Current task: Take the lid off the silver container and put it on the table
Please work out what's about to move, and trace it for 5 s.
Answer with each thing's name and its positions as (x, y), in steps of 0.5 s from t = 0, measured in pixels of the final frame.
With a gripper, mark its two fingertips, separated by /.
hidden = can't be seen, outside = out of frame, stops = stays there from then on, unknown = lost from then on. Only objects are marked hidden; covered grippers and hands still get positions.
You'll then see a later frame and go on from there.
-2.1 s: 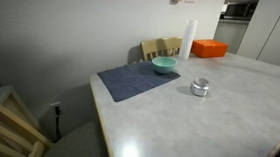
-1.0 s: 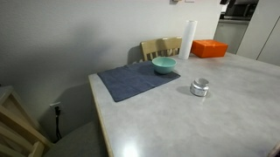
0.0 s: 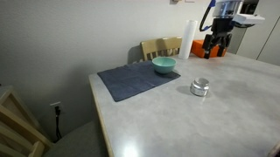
gripper: (218, 56)/(207, 58) (215, 63)/(204, 66) (200, 71)/(190, 75) (197, 75)/(186, 79) (201, 75)/(187, 79) (206, 80)/(193, 84) (211, 75)/(198, 80) (212, 78)/(200, 82) (208, 83)/(198, 88) (206, 82)/(196, 87) (204, 82)/(196, 86)

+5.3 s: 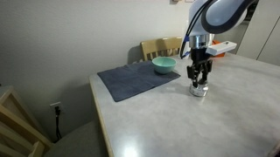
round silver lid: (201, 82) (203, 71) (206, 59) (212, 63) (212, 72) (208, 77) (207, 78) stops
gripper: (204, 82)/(196, 86) (202, 73)/(194, 77) (210, 58)/(200, 60) (217, 61)/(208, 62) (215, 73)/(207, 74) (211, 75)/(203, 77) (211, 78)/(203, 80) (211, 78)/(202, 80) (211, 77)/(200, 80) (208, 73)/(196, 78) (210, 64)/(197, 71)

